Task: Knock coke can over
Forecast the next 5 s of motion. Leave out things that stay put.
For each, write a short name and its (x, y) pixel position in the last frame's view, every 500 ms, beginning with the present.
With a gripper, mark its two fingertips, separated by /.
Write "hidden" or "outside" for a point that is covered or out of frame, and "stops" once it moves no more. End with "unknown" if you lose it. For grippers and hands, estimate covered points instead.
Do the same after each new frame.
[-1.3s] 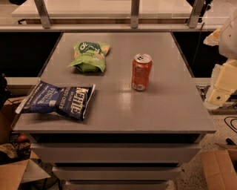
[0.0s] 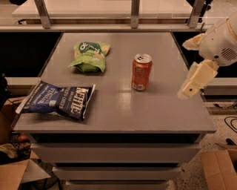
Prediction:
red coke can: (142, 72) (142, 72) (141, 73) (139, 74) (138, 75) (139, 73) (144, 66) (148, 59) (143, 61) (137, 67) (134, 73)
robot gripper: (181, 96)/(183, 45) (165, 93)/(172, 49) (151, 89)/(160, 53) (140, 84)/(147, 57) (128, 79)/(135, 60) (129, 76)/(134, 59) (133, 71)/(137, 55) (137, 66)/(139, 49) (134, 72)/(131, 53) (130, 81)/(124, 61) (129, 87)/(122, 67)

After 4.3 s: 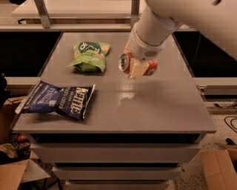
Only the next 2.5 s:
red coke can: (138, 65) (135, 71) (133, 77) (131, 81) stops
robot gripper: (131, 78)/(125, 58) (130, 85)/(123, 65) (129, 92)/(120, 72) (130, 97)/(117, 75) (135, 99)/(114, 70) (140, 101)/(111, 66)

